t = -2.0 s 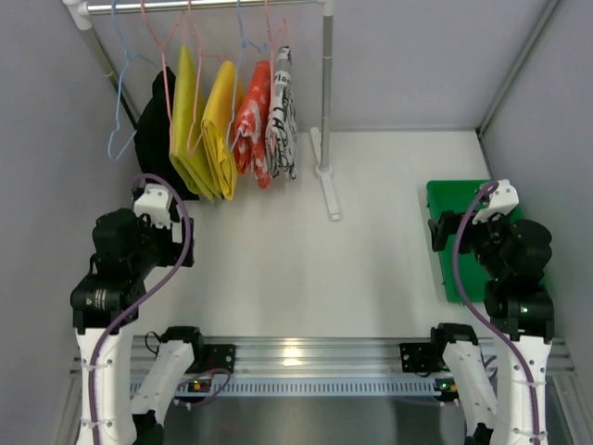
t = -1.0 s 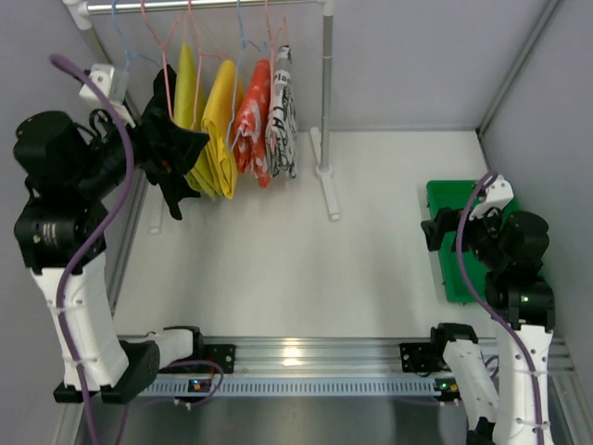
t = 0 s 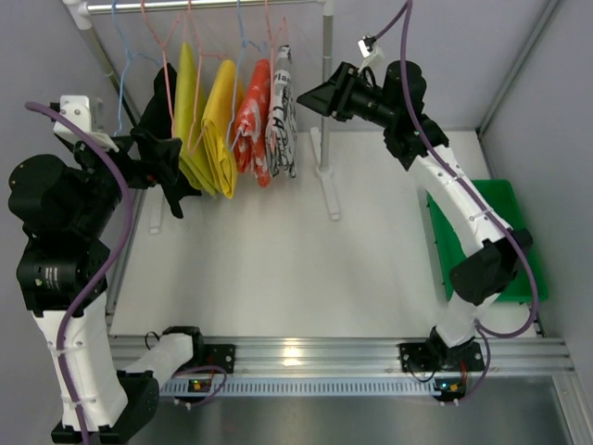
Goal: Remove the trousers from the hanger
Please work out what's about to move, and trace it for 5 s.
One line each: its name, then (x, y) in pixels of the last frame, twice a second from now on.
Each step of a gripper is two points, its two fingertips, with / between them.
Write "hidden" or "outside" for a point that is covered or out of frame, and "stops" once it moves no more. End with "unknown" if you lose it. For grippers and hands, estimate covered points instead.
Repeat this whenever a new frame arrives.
newspaper-print trousers: (282, 116) (282, 116) (282, 116) (282, 115) (283, 114) (284, 113) (300, 143) (319, 173) (337, 200) (350, 227) (354, 227)
pink wire hanger: (276, 72) (276, 72) (276, 72) (277, 71) (277, 69) (278, 67) (299, 97) (325, 127) (344, 153) (359, 174) (359, 174)
robot's left gripper: (133, 137)/(178, 138) (126, 137)/(172, 137) (127, 142)/(173, 141) (130, 146)/(175, 146) (132, 151)/(177, 150) (133, 152)/(178, 152) (152, 142)/(193, 148) (204, 100)/(229, 98) (309, 121)/(332, 131) (355, 147)/(374, 149) (368, 152)/(380, 150)
robot's right gripper: (297, 100)/(306, 102) (267, 92)/(275, 95) (255, 88)/(260, 91) (255, 87)/(255, 87) (255, 75)/(256, 75) (259, 81)/(259, 81) (280, 104)/(280, 104) (308, 137)/(308, 137) (347, 160)/(347, 160) (349, 178)/(349, 178) (348, 177)/(349, 178)

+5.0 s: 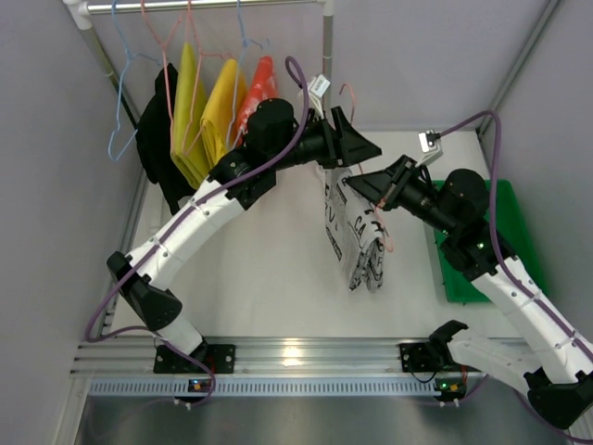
newspaper-print trousers: (354, 227) (339, 211) (330, 195) (317, 199) (332, 192) (331, 193) (326, 194) (328, 193) (327, 195) (332, 195) (337, 203)
pink wire hanger: (359, 174) (357, 172) (331, 153) (327, 149) (335, 142) (335, 142) (333, 141) (334, 141) (334, 141) (334, 141) (336, 147)
robot's left gripper: (368, 152)/(380, 150) (376, 153)/(376, 153) (349, 135)/(349, 135) (344, 127)/(344, 127) (350, 119)/(350, 118) (351, 119)/(351, 119) (350, 119)/(350, 118) (350, 118)/(350, 118) (350, 119)/(351, 119) (351, 119)/(351, 119) (351, 125)/(351, 125)
robot's right gripper: (348, 178)/(349, 178) (342, 174)/(349, 175) (389, 189)/(417, 174) (366, 238)/(393, 213) (344, 244)/(369, 216) (337, 237)/(363, 212) (334, 241)/(359, 213) (331, 244)/(355, 216) (334, 239)/(357, 215) (336, 233)/(357, 215) (339, 216)/(361, 201)

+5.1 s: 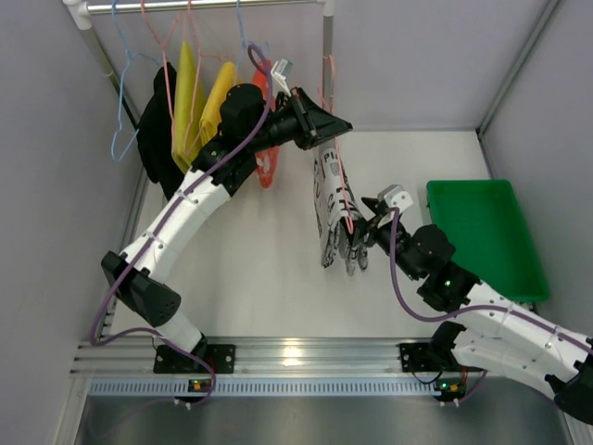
newspaper-print trousers: (338, 204) (341, 206) (347, 208) (362, 195) (461, 164) (517, 201) (502, 226) (527, 239) (477, 230) stops
pink wire hanger: (336, 148) (335, 154) (334, 160) (330, 175) (320, 188) (316, 188) (311, 187) (313, 188) (314, 187) (313, 194) (313, 201)
robot's left gripper: (351, 126)/(351, 126) (350, 133)/(350, 133) (348, 140)/(349, 139) (344, 159)/(344, 159) (336, 175)/(337, 175) (334, 176)/(335, 176) (326, 174)/(326, 174) (329, 173)/(329, 173) (329, 173)/(330, 172) (327, 183)/(327, 183) (327, 190)/(327, 190)
robot's right gripper: (340, 213)/(361, 198) (346, 199)/(360, 189) (356, 183)/(358, 182) (383, 155)/(385, 154) (515, 137)/(518, 137) (545, 181)/(548, 182) (538, 208)/(541, 209) (545, 202)/(547, 202) (481, 200)/(492, 197) (455, 182)/(494, 170) (388, 208)/(400, 197)

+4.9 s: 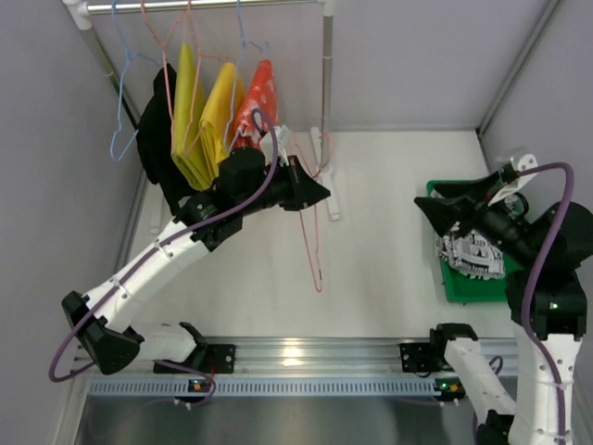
pink wire hanger: (311, 206) (322, 189) (329, 184) (333, 182) (333, 188) (342, 184) (356, 138) (352, 92) (326, 68) (314, 65) (302, 65)
robot's left gripper: (327, 192)/(328, 192) (335, 169)/(336, 169) (348, 172)/(348, 172) (349, 170)/(351, 170) (309, 164)/(336, 168) (268, 154)/(298, 165) (233, 148)/(266, 153) (177, 139)/(217, 137) (167, 141)/(206, 135) (181, 144)/(218, 137) (200, 146)/(237, 143)
robot's right gripper: (416, 195)/(433, 184) (345, 223)/(361, 211) (327, 218)/(335, 212) (329, 210)/(330, 210) (339, 204)/(340, 204) (347, 196)/(348, 196) (360, 168)/(360, 168) (362, 99)/(363, 99) (328, 78)/(329, 78) (312, 73)/(313, 74) (301, 97)/(320, 108)

